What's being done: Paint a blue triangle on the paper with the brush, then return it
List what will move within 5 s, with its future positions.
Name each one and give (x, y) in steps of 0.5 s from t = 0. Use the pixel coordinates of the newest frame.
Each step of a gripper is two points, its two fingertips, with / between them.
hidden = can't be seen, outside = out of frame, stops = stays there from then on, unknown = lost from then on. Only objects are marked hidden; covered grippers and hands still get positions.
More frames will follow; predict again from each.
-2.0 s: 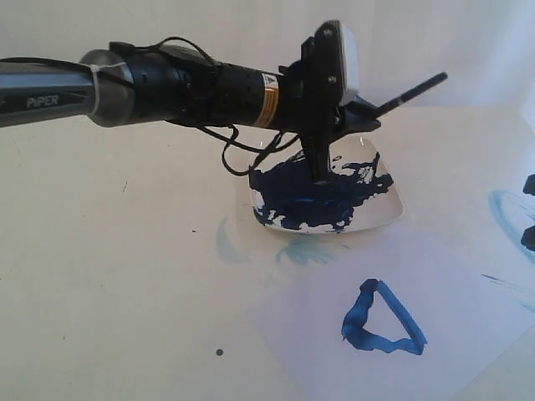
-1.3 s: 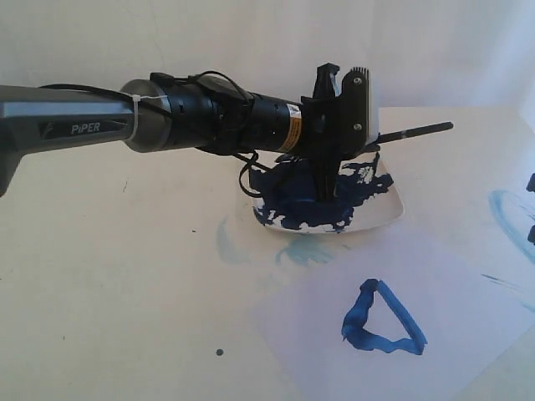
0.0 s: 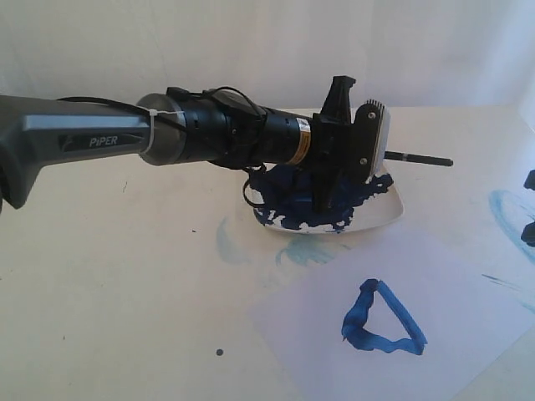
black paintbrush: (359, 151) (363, 163) (360, 180) (352, 196) (345, 205) (346, 205) (346, 211) (344, 221) stops
left gripper: (371, 150)/(369, 160) (373, 162)/(371, 171) (371, 178)/(369, 188) (363, 196)/(360, 205) (356, 206)/(354, 214) (357, 206)/(355, 215) (357, 211)/(355, 220) (355, 221)/(352, 230) (355, 219)/(351, 232) (356, 217)/(350, 233) (380, 183)/(376, 202)
right gripper: (524, 185)/(522, 238) (495, 214)/(497, 267) (487, 230)/(489, 286) (485, 233)/(487, 289) (484, 233)/(487, 289) (483, 234)/(485, 290) stops

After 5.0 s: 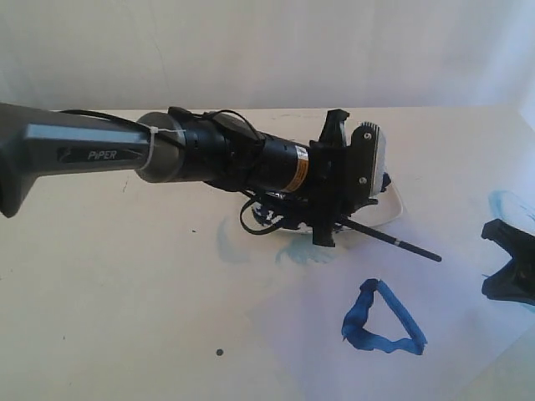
left gripper: (380, 183)/(376, 202) (385, 92)/(393, 110) (253, 70)/(251, 82) (101, 108)/(114, 138) (9, 130)/(33, 171) outside outside outside outside outside outside
right gripper: (481, 236)/(482, 292) (481, 236)/(481, 292) (481, 237)/(479, 292) (499, 206)/(493, 256) (514, 189)/(507, 235) (523, 190)/(523, 237) (529, 192)/(533, 239) outside outside outside outside

